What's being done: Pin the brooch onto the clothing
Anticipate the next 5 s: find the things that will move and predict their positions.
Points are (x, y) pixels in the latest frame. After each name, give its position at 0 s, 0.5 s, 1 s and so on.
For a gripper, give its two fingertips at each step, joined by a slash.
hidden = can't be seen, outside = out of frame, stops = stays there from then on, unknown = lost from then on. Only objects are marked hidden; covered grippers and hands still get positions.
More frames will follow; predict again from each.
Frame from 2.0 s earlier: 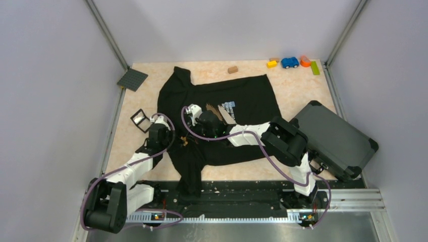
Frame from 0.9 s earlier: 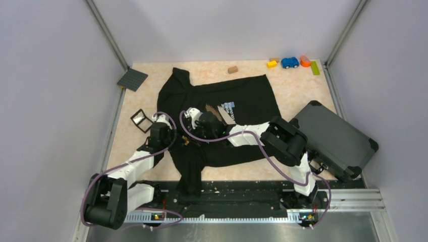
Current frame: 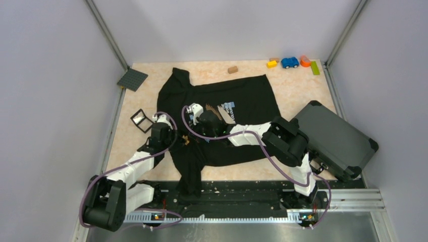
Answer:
robot's right gripper: (189, 134)/(189, 134) (188, 135)/(188, 135) (189, 136)/(189, 136) (189, 138)/(189, 138) (190, 139)/(190, 139) (191, 143)/(191, 143) (191, 144)/(191, 144) (191, 143)/(191, 143) (193, 143)/(193, 143) (196, 142)/(197, 141) (209, 138)/(213, 134)

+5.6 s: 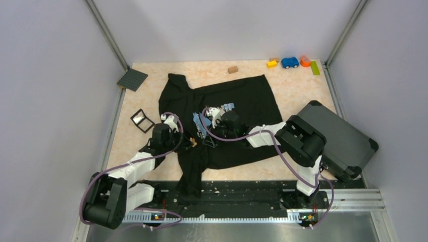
robot's left gripper: (193, 144)/(193, 144) (194, 144)/(194, 144) (194, 144)/(194, 144) (194, 144)/(194, 144) (194, 144)/(194, 144) (193, 143)/(193, 143) (193, 142)/(193, 142) (194, 144)/(194, 144) (185, 144)/(196, 142) (171, 144)/(184, 136) (175, 143)/(183, 137)
robot's right gripper: (203, 142)/(206, 138) (199, 140)/(201, 136) (197, 141)/(198, 139) (196, 142)/(197, 141) (195, 142)/(196, 141) (194, 140)/(195, 139) (196, 137)/(196, 137) (202, 133)/(205, 131) (206, 130)/(212, 126) (218, 131)/(226, 126) (242, 122)/(251, 120)

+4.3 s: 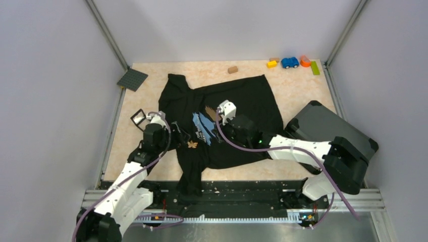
orange leaf brooch: (192, 144) (192, 144) (192, 144) (192, 144) (191, 144) (191, 141) (194, 140) (195, 140) (195, 140) (194, 140) (191, 132)
robot's left gripper: (176, 141)/(189, 136) (173, 145)/(183, 138) (176, 143)/(184, 137) (180, 138)/(181, 137) (178, 138)/(178, 138) (171, 140)/(171, 140) (166, 145)/(171, 139) (165, 126)/(177, 119) (184, 105)/(196, 100) (188, 98)/(200, 93) (186, 89)/(197, 84)
robot's right gripper: (212, 129)/(219, 125) (232, 127)/(240, 124) (253, 116)/(262, 115) (271, 109)/(280, 109) (274, 107)/(274, 107) (285, 107)/(285, 107) (281, 104)/(287, 104) (260, 93)/(269, 92) (216, 154)/(223, 149) (204, 173)/(210, 167) (200, 170)/(200, 169)

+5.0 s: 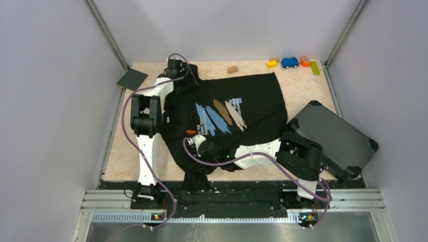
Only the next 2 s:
robot's left gripper: (186, 89)/(197, 84) (186, 86)/(197, 80) (189, 85)/(202, 80) (165, 85)/(181, 79) (136, 94)/(156, 86)
robot's right gripper: (200, 170)/(200, 170) (200, 175)/(202, 172) (206, 152)/(213, 145) (262, 109)/(273, 108) (295, 92)/(308, 94)

